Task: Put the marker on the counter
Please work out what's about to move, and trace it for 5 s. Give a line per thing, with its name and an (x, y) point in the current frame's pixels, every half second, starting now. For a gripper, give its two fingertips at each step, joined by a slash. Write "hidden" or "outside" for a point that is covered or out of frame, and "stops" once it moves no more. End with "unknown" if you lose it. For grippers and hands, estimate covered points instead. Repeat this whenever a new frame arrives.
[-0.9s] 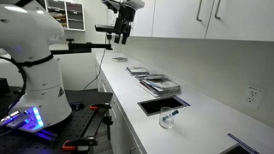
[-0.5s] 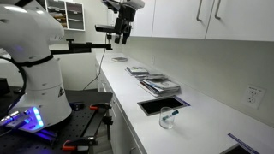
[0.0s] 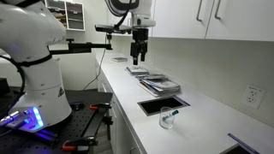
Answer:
green marker: (170, 115) (170, 115) (170, 115) (170, 115) (170, 115) (170, 115) (170, 115) (170, 115) (171, 115) (174, 112) (178, 106)
gripper: (137, 65)/(143, 61) (151, 90)/(156, 85) (161, 103)/(164, 100) (162, 104)/(166, 98) (165, 106)/(170, 99) (164, 107)/(169, 101) (165, 111)/(169, 106) (168, 115)/(172, 111) (171, 118)/(173, 115) (175, 114)/(176, 112) (179, 107)/(180, 105)

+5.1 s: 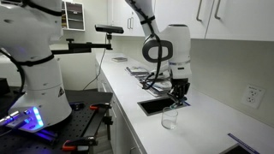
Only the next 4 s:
green marker: (179, 103) (181, 109) (189, 111) (196, 126) hidden hidden (204, 142) stops
gripper: (179, 105)/(181, 103) (179, 112)/(183, 111) (189, 115)/(194, 115) (196, 131)/(200, 131) (199, 141)/(204, 141) (191, 140)/(204, 138) (190, 134)/(206, 129) (176, 124)/(191, 119) (174, 121)/(189, 115)

